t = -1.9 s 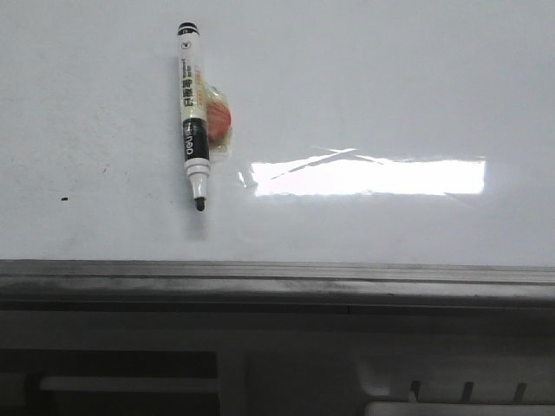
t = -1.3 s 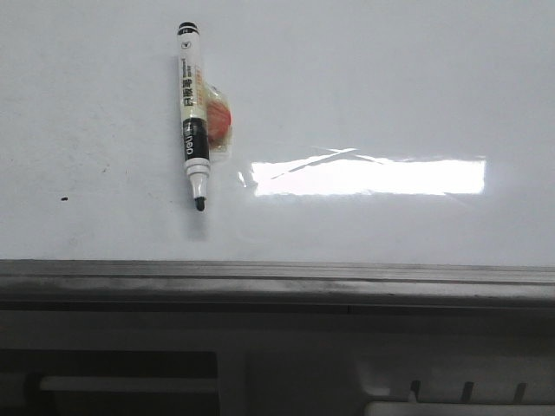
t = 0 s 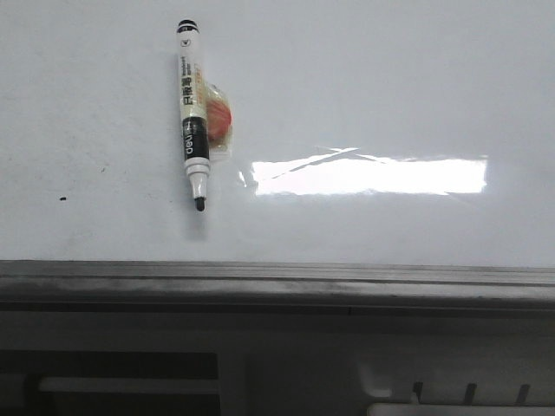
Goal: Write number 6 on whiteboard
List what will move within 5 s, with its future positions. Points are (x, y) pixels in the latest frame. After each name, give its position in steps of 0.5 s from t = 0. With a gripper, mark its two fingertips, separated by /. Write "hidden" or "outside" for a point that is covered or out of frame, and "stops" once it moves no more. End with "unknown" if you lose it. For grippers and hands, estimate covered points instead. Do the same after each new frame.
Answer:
whiteboard marker with taped red magnet: (197, 115) (197, 115) (197, 115) (197, 115) (223, 134) (245, 200) (266, 180) (271, 168) (272, 166) (280, 151) (323, 96)
left gripper: outside outside (176, 98)/(113, 127) (220, 133)/(163, 153) (219, 196)/(189, 178) (182, 269)/(179, 226) (201, 240)/(193, 194) (208, 226)/(199, 181) (208, 229)/(205, 179) (189, 176)/(183, 127) (152, 65)/(130, 26)
right gripper: outside outside outside outside outside (349, 56)/(390, 56) (236, 162)/(310, 133) (207, 184)/(290, 149) (224, 149)/(290, 135) (246, 108)/(296, 111) (267, 74)/(308, 82)

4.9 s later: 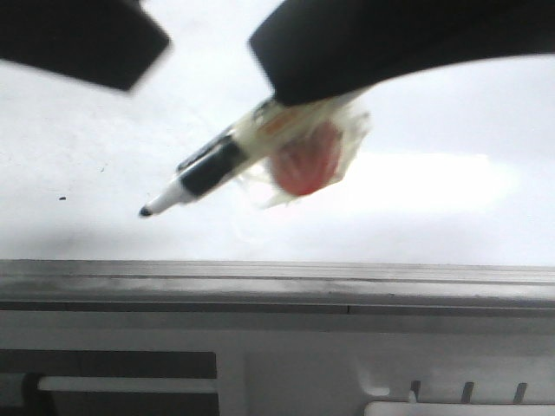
whiteboard marker with taped red magnet: (292, 120) (447, 0) (441, 20) (436, 41) (432, 131) (474, 141) (451, 98) (424, 56) (450, 31) (421, 69) (363, 68)
left gripper: (152, 65)/(130, 26) outside outside outside outside outside outside outside outside (131, 92)/(110, 42) (302, 134)/(281, 68)
right gripper: (267, 74)/(308, 82) outside outside (434, 9)/(455, 10) (424, 96)/(449, 102) (468, 107)/(493, 113) (443, 66)/(469, 71) (403, 62)/(430, 66) outside (423, 18)/(460, 22) (363, 14)/(407, 17)

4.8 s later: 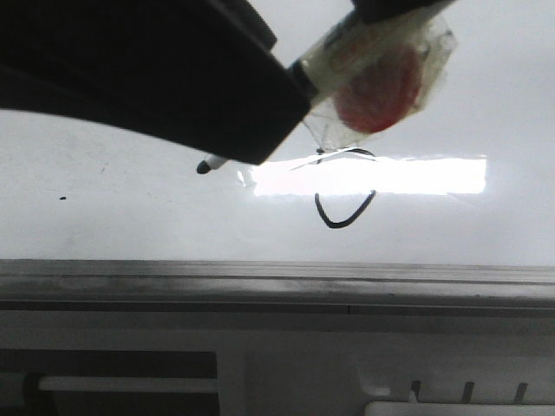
whiteboard marker with taped red magnet: (356, 59) (375, 81) (384, 119) (359, 89) (335, 108) (265, 61) (225, 43) (230, 68) (234, 92) stops
left gripper: (284, 135)/(269, 48) (330, 132)/(299, 100) (340, 171)/(312, 143) (335, 195)/(305, 125) (306, 206)/(284, 147) (265, 131)/(231, 104) (243, 95)/(202, 88) (249, 117)/(207, 113) (255, 137)/(212, 135) (254, 139)/(208, 139) (272, 133)/(199, 144)
right gripper: (360, 4)/(403, 9) (369, 29)/(412, 30) (375, 64)/(421, 68) (356, 30)/(403, 37) (338, 55)/(386, 62) outside outside outside outside outside outside

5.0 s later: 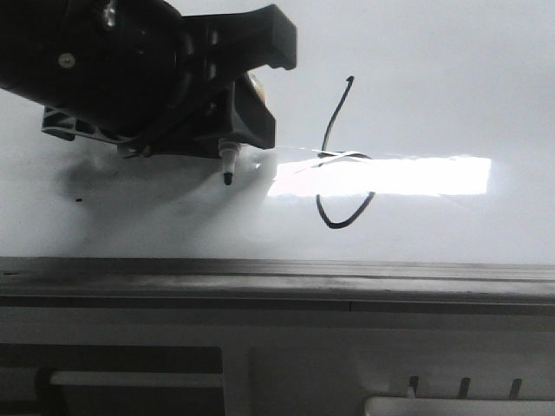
left gripper: (272, 133)/(199, 144) (225, 49)/(123, 84) outside outside outside outside outside outside outside outside outside

